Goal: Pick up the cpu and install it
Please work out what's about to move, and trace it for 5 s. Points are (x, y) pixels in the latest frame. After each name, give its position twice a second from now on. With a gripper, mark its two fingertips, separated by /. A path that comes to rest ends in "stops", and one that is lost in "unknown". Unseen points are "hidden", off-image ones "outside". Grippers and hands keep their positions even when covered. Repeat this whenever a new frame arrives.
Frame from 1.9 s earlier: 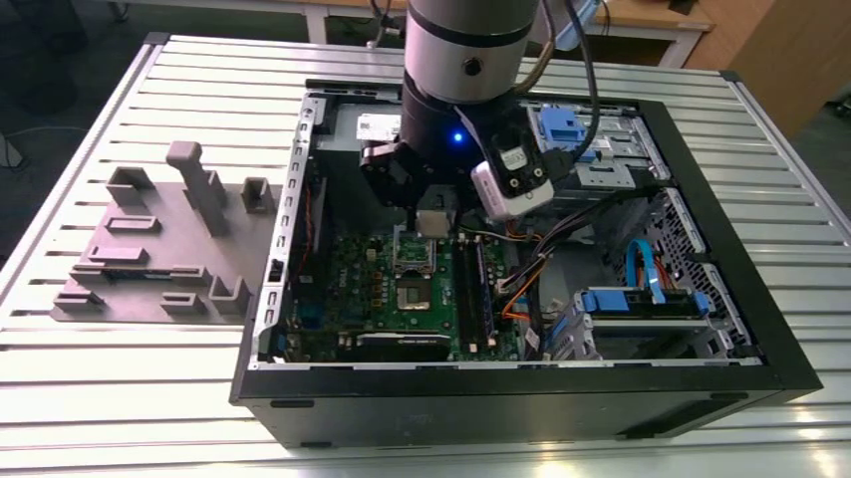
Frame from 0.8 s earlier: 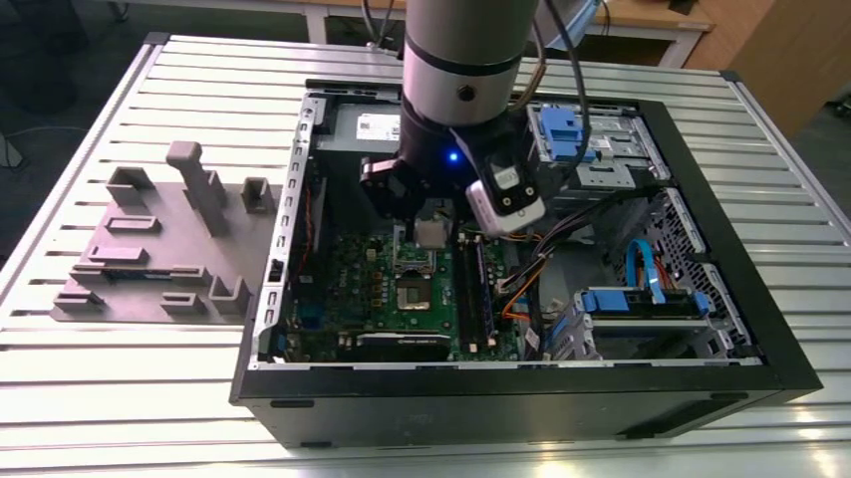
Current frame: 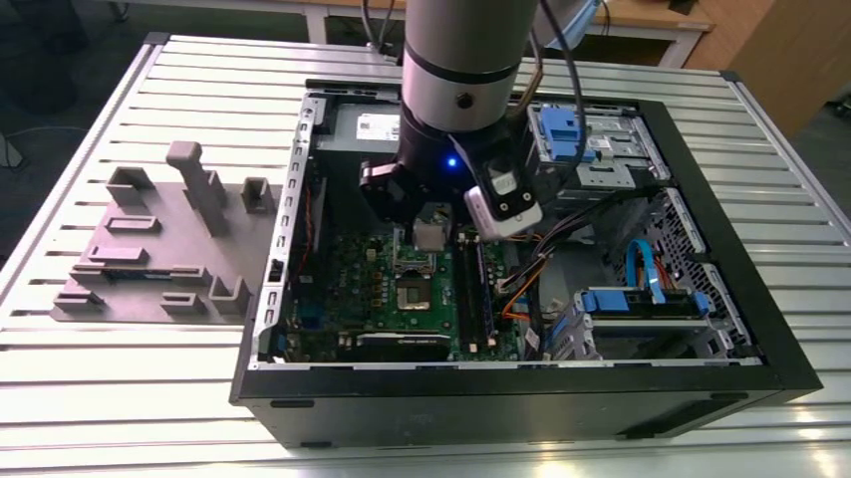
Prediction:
square silver CPU: (428, 236) (428, 239) (427, 241) (426, 246) (424, 252) (424, 256) (423, 259) (423, 262) stops
gripper: (450, 241)/(414, 240) (449, 243)/(413, 243) (448, 245)/(413, 245) (448, 246)/(413, 245) (445, 254)/(410, 253) (444, 261)/(410, 261) (444, 264)/(410, 263) stops

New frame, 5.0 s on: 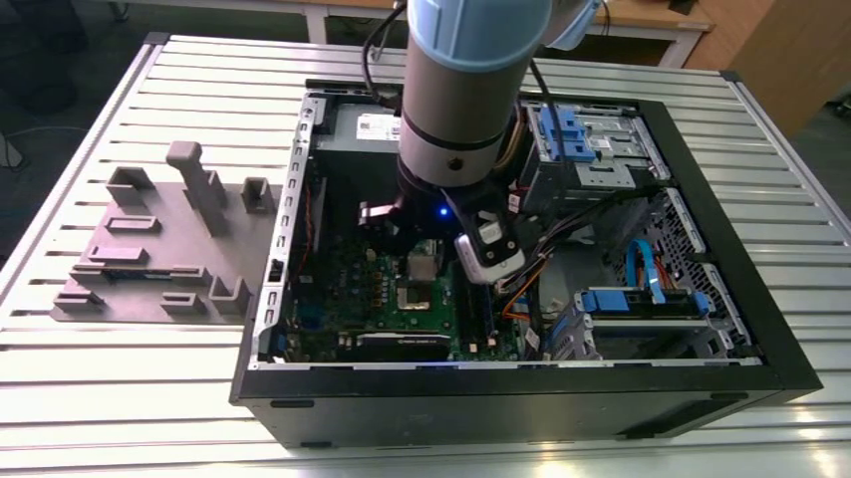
square silver CPU: (422, 268) (421, 272) (420, 275) (419, 278) (419, 282) (418, 285) stops
gripper: (442, 270)/(409, 270) (441, 272)/(408, 272) (440, 276)/(407, 276) (439, 281)/(407, 281) (438, 288)/(405, 288) stops

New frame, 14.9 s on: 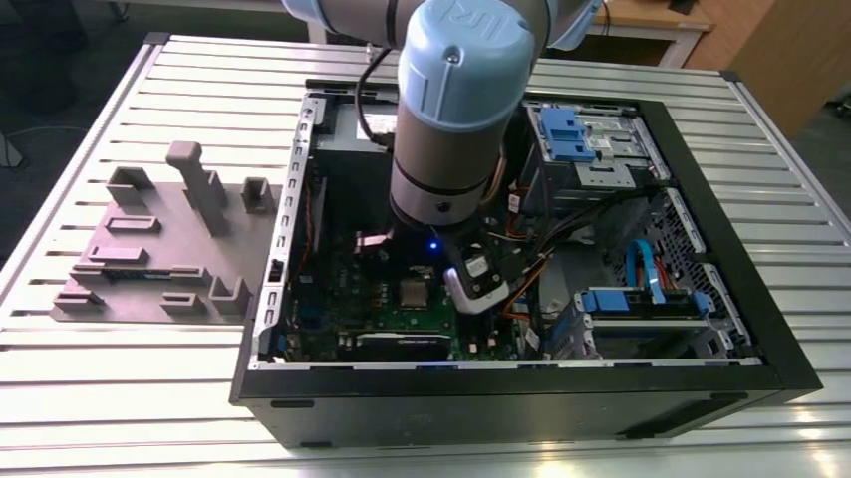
gripper: (437, 292)/(399, 291) (431, 290)/(406, 290) (421, 291)/(415, 290) stops

